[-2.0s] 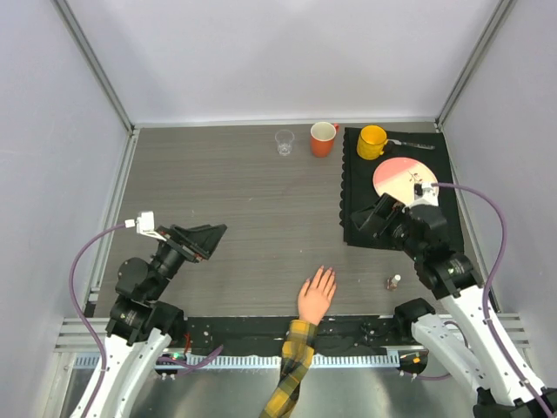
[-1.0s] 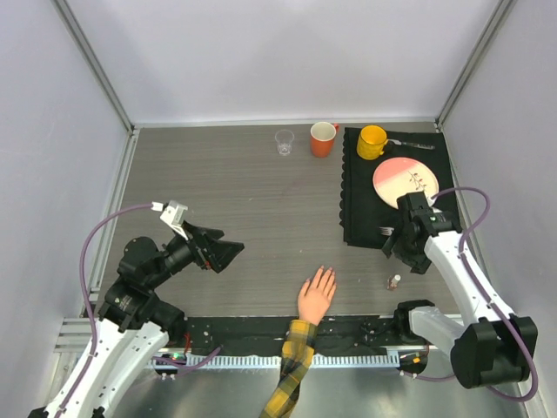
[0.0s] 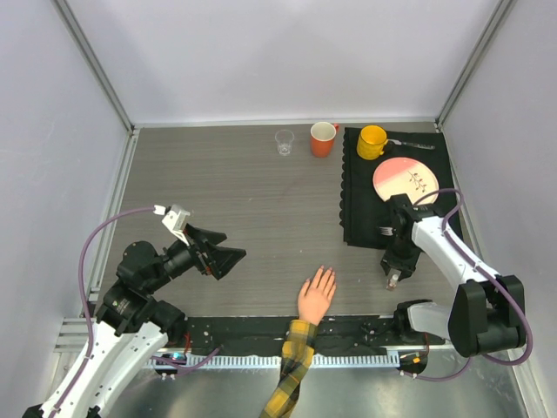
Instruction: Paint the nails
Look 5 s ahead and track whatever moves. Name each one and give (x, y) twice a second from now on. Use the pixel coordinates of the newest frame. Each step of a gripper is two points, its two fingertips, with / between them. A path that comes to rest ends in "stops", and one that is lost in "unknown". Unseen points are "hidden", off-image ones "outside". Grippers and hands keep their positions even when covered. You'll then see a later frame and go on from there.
nail polish bottle: (392, 285) (382, 281) (350, 265) (318, 260) (301, 269) (295, 278) (292, 273) (290, 264) (285, 243) (281, 238) (284, 252)
white brush cap: (395, 278) (387, 273) (357, 262) (327, 259) (310, 267) (303, 275) (302, 270) (300, 261) (292, 241) (286, 231) hidden
robot's left gripper: (227, 236)/(245, 250) (227, 236)/(246, 250) (235, 239)/(253, 250) (276, 247)/(282, 263) (296, 260)/(293, 280) (298, 264)/(292, 286) (297, 271)/(293, 285) (295, 265)/(295, 270) (289, 243)/(290, 248) (285, 235)/(288, 240) (291, 253)/(290, 259)
robot's right gripper: (389, 275)/(399, 279) (392, 278)/(396, 279) (362, 266)/(366, 266) (322, 254)/(325, 253) (310, 268)/(313, 265) (302, 277)/(304, 274) (300, 267)/(302, 263) (296, 250)/(307, 241) (294, 232)/(307, 229) (283, 228)/(290, 227) (280, 246)/(281, 243)

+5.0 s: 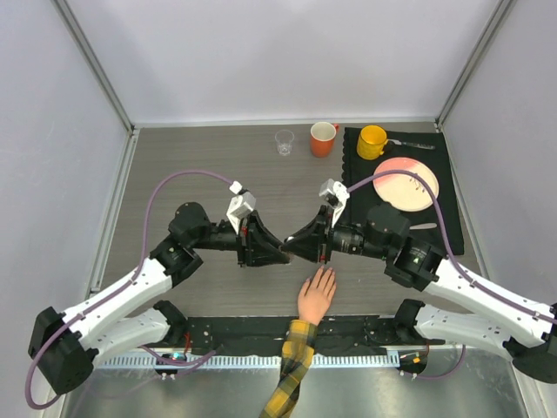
nail polish bottle: (285, 253) (276, 238) (267, 222) (262, 221) (263, 223) (266, 226) (264, 226) (255, 223) (273, 251) (268, 242) (263, 232)
white brush cap: hidden (281, 231) (270, 213) (266, 209) (266, 212) (269, 217) (267, 216) (260, 210) (277, 241) (273, 232) (268, 221)
robot's left gripper: (291, 254)/(290, 259) (284, 243)/(284, 249) (267, 219)/(271, 224) (264, 216)/(267, 221) (276, 235)/(277, 241) (280, 249)/(279, 256) (265, 221)/(268, 227) (259, 215)/(263, 221) (280, 248)/(280, 255) (278, 257)/(277, 264) (267, 228)/(269, 235)
robot's right gripper: (280, 246)/(281, 243) (277, 241)/(284, 229) (269, 215)/(284, 209) (260, 211)/(269, 207) (267, 227)/(269, 225) (273, 244)/(279, 230) (262, 218)/(278, 209) (253, 208)/(258, 206) (268, 242)/(269, 238) (269, 247)/(275, 230) (258, 223)/(279, 208)

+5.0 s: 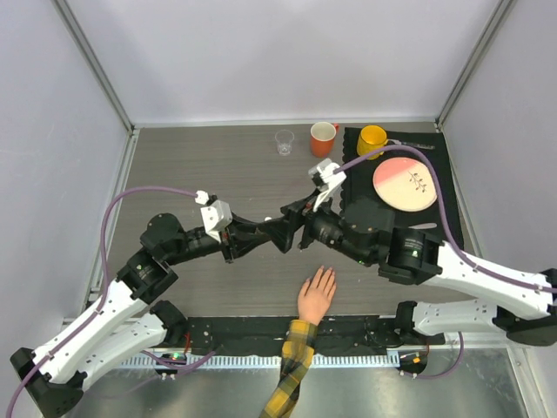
nail polish bottle: (263, 231) (267, 239) (271, 263) (267, 247) (260, 237) (266, 243) (274, 249) (272, 248) (270, 247) (268, 247) (265, 242)
white brush cap: (268, 220) (271, 229) (272, 252) hidden hidden hidden hidden hidden hidden (272, 236) hidden
robot's left gripper: (267, 229)/(270, 236) (263, 223)/(266, 230) (276, 265)/(275, 272) (273, 242)/(274, 249) (265, 231)/(268, 238) (280, 256)/(279, 263) (278, 250)/(278, 257) (268, 231)/(271, 237) (266, 229)/(269, 235) (271, 240)/(273, 247) (278, 260)/(277, 267)
robot's right gripper: (261, 223)/(281, 208) (258, 214)/(260, 213) (264, 259)/(264, 254) (267, 234)/(284, 218) (253, 224)/(262, 219) (267, 246)/(269, 242) (269, 243)/(284, 225) (255, 230)/(272, 220) (259, 225)/(276, 217) (266, 230)/(268, 228) (267, 263)/(272, 245)

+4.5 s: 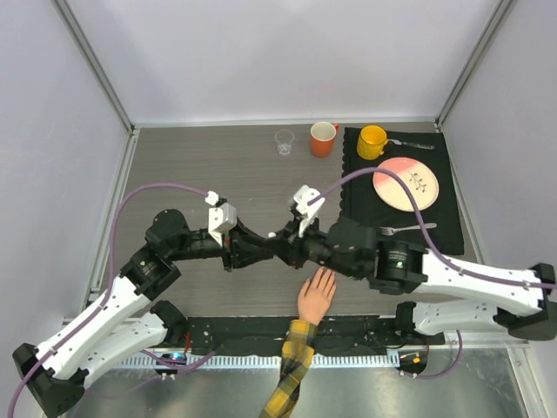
nail polish bottle: (268, 246) (265, 242) (262, 237) (259, 232) (261, 232) (264, 232) (265, 238) (267, 252) (268, 252) (261, 229) (266, 246)
white brush cap: (272, 236) hidden hidden hidden hidden (268, 223) (268, 228) (270, 241) (272, 244) (266, 221) (274, 246)
robot's left gripper: (274, 247)/(274, 254) (277, 255)/(277, 262) (267, 231)/(269, 237) (265, 231)/(267, 238) (274, 274)/(272, 281) (271, 238)/(273, 245) (266, 230)/(268, 237) (274, 267)/(273, 274) (274, 250)/(275, 257) (265, 227)/(268, 233) (266, 235)/(269, 242)
robot's right gripper: (266, 239)/(268, 236) (267, 259)/(277, 238) (264, 230)/(283, 216) (260, 222)/(263, 220) (263, 268)/(264, 263) (273, 237)/(288, 222) (257, 226)/(266, 220) (262, 262)/(263, 257) (268, 252)/(282, 232) (260, 225)/(276, 216) (260, 227)/(264, 224)

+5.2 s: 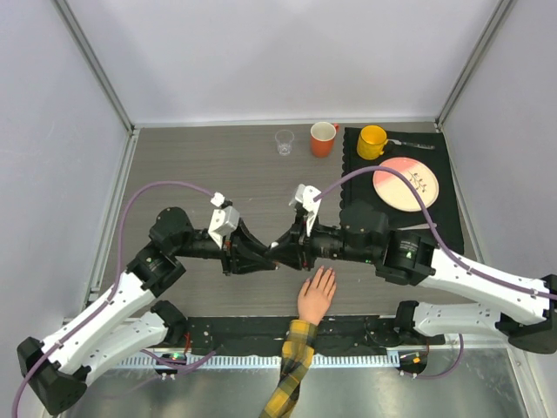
nail polish bottle: (271, 256) (268, 243) (263, 236) (261, 235) (262, 235) (263, 235) (263, 235) (263, 236) (266, 236) stops
white brush cap: (274, 246) (272, 234) hidden hidden hidden hidden hidden hidden hidden hidden hidden
robot's left gripper: (277, 259)/(276, 266) (275, 248)/(276, 256) (267, 233)/(269, 240) (265, 231)/(268, 238) (268, 232)/(270, 239) (268, 234)/(271, 240) stops
robot's right gripper: (264, 253)/(266, 249) (267, 250)/(281, 231) (261, 226)/(276, 216) (255, 229)/(271, 218) (259, 220)/(279, 208) (260, 223)/(277, 213) (263, 223)/(275, 216) (262, 224)/(270, 220) (265, 224)/(270, 221) (270, 219)/(274, 216) (270, 218)/(275, 215)

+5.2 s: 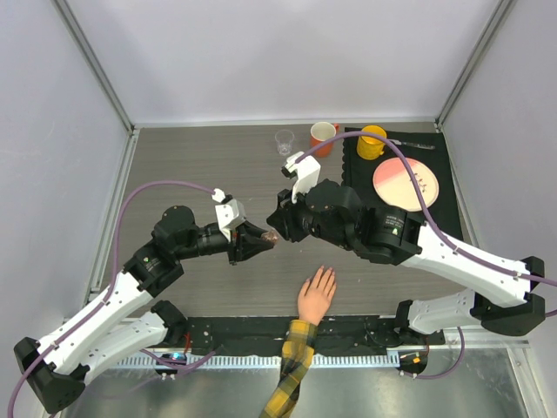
nail polish bottle: (270, 238) (270, 239) (270, 239) (270, 239) (270, 239) (270, 239) (270, 239) (270, 239) (270, 239) (266, 233) (272, 218)
robot's left gripper: (271, 237)/(273, 243) (272, 238)/(274, 245) (272, 238)/(274, 244) (272, 238)/(274, 244) (272, 238)/(274, 244) (272, 238)/(274, 244) (272, 238)/(273, 244) (272, 238)/(274, 244) (272, 238)/(274, 244) (268, 232)/(271, 238) (270, 221)/(273, 227)
robot's right gripper: (271, 218)/(275, 215) (270, 217)/(275, 213) (274, 219)/(278, 216) (272, 219)/(276, 216) (270, 220)/(274, 217) (270, 220)/(274, 217) (270, 220)/(275, 217) (272, 218)/(277, 215) (273, 218)/(278, 215) (283, 210)/(287, 207) (328, 232)/(333, 231)

